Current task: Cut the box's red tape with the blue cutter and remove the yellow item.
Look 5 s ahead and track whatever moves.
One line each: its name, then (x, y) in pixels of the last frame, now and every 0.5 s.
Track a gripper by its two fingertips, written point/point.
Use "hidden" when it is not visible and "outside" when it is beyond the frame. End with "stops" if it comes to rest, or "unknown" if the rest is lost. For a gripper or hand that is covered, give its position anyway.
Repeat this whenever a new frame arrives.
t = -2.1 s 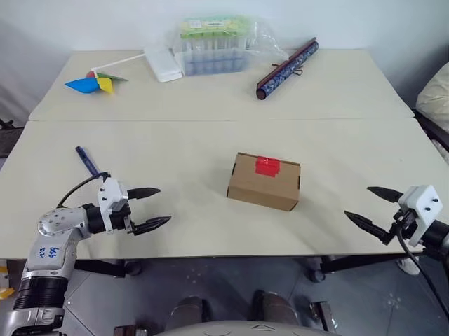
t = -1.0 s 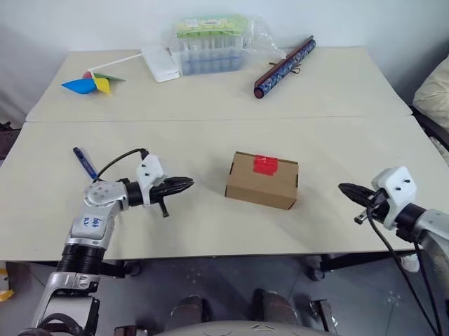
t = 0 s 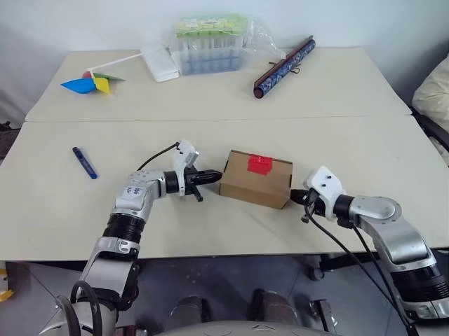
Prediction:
left gripper: (222, 174)/(222, 176) (222, 167)/(222, 169) (223, 166)/(224, 169) (206, 165)/(206, 168) (173, 158)/(179, 162) (127, 149)/(153, 155) (98, 152)/(131, 154) (83, 156)/(114, 155) (68, 159)/(96, 155) (68, 167)/(89, 164) (70, 172)/(85, 170)
right gripper: (288, 192)/(287, 195) (275, 207)/(274, 209) (276, 207)/(275, 209) (300, 203)/(300, 205) (335, 158)/(328, 169) (321, 137)/(312, 165) (309, 134)/(303, 164) (300, 130)/(296, 162) (291, 126)/(289, 159) stops

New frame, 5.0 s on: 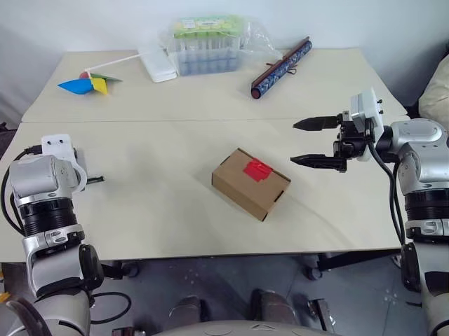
left gripper: (70, 172)/(85, 170) (73, 174)/(83, 174) (79, 174)/(86, 174) (76, 173)/(84, 173) (71, 172)/(82, 171) (64, 169)/(81, 167) (52, 161)/(80, 158) (45, 169)/(76, 166) (59, 170)/(82, 167) (73, 171)/(88, 168) (85, 171)/(92, 170)

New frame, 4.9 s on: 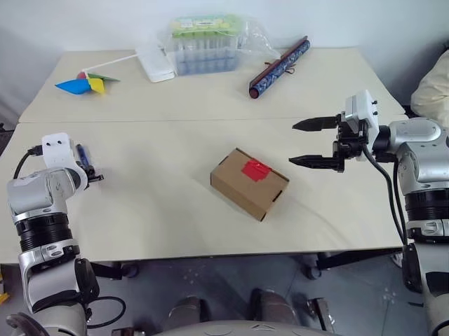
blue cutter: (86, 162) (121, 182) (163, 209) (187, 228) (186, 233) (185, 238) (184, 241) (182, 242) stops
left gripper: (84, 171)/(93, 169) (115, 190)/(120, 191) (152, 213)/(154, 217) (174, 227)/(174, 233) (173, 231)/(172, 237) (172, 234)/(171, 240) (170, 236)/(169, 242) (168, 239)/(166, 245) stops
right gripper: (292, 127)/(288, 160) (279, 146)/(277, 172) (264, 169)/(263, 187) (246, 202)/(246, 206) (230, 218)/(230, 222) (214, 234)/(214, 238) (203, 244)/(203, 249) (209, 237)/(209, 239) (206, 239)/(206, 243) (198, 240)/(198, 243) (188, 240)/(188, 243)

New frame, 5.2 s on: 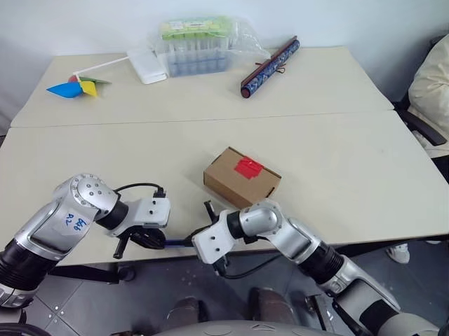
blue cutter: (180, 243) (185, 218) (191, 187) (196, 157) (212, 141) (222, 131) (222, 131) (227, 124) (249, 114) (277, 118) (285, 125)
left gripper: (166, 241)/(165, 247) (171, 218)/(171, 225) (178, 189)/(179, 197) (182, 161)/(184, 170) (197, 142)/(199, 151) (205, 130)/(208, 140) (205, 130)/(207, 142) (185, 122)/(193, 143) (177, 126)/(189, 156) (217, 147)/(220, 162) (230, 159)/(230, 164)
right gripper: (184, 240)/(184, 244) (205, 195)/(200, 209) (234, 139)/(222, 165) (262, 91)/(244, 120) (241, 112)/(234, 126) (229, 124)/(227, 129) (229, 124)/(228, 129) (235, 117)/(234, 122) (259, 108)/(259, 113) (287, 113)/(286, 119) (294, 121)/(293, 126)

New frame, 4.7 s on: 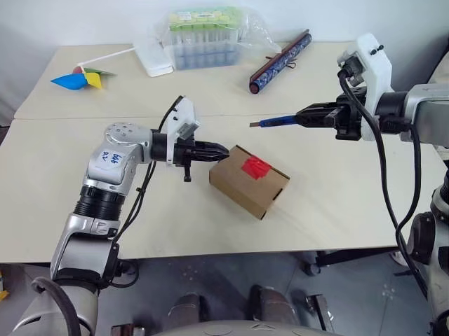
cardboard box with red tape: (250, 182) (252, 182) (253, 182) (253, 182) (253, 182) (255, 183) (257, 183) (260, 185) (262, 186) stops
blue cutter: (285, 120) (284, 129) (281, 139) (278, 147) (278, 149) (283, 151) (285, 152) (289, 154) (294, 158) (293, 158) (301, 164)
left gripper: (229, 150)/(229, 155) (231, 165)/(231, 169) (233, 171)/(233, 174) (234, 171)/(233, 174) (235, 171)/(234, 174) (237, 171)/(236, 175) (239, 171)/(238, 175) (242, 171)/(241, 175) (244, 172)/(244, 175) (245, 173)/(244, 176) (248, 173)/(248, 176)
right gripper: (295, 116)/(294, 121) (294, 124)/(293, 130) (290, 135)/(290, 140) (287, 142)/(286, 147) (286, 145)/(286, 149) (292, 146)/(291, 151) (293, 147)/(292, 152) (297, 149)/(297, 154) (302, 154)/(301, 159) (301, 154)/(300, 159) (309, 160)/(308, 165)

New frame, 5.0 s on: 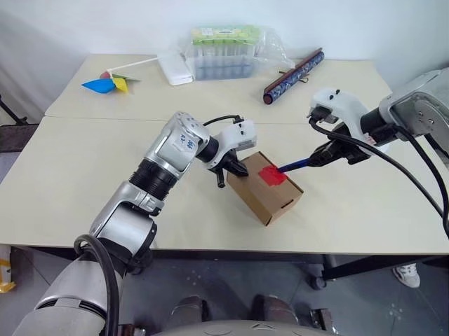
cardboard box with red tape: (265, 188) (265, 188) (265, 189) (265, 190) (262, 190) (262, 189) (265, 190) (254, 186) (255, 186) (257, 187) (260, 192)
blue cutter: (301, 164) (317, 181) (327, 155) (339, 152) (342, 182) (335, 191) (337, 197) (331, 193) (336, 195) stops
left gripper: (248, 173)/(248, 176) (249, 173)/(248, 176) (249, 174)/(248, 177) (249, 175)/(248, 178) (246, 175)/(246, 178) (246, 175)/(245, 177) (249, 175)/(249, 178) (227, 173)/(226, 175) (212, 198)/(211, 201) (228, 191)/(227, 194) (235, 190)/(234, 192)
right gripper: (309, 160)/(308, 165) (323, 176)/(323, 181) (339, 152)/(338, 157) (353, 152)/(351, 157) (354, 189)/(351, 193) (367, 160)/(344, 177) (341, 141)/(321, 158) (306, 158)/(305, 161) (294, 175)/(293, 178) (288, 187)/(287, 190) (283, 197)/(283, 200)

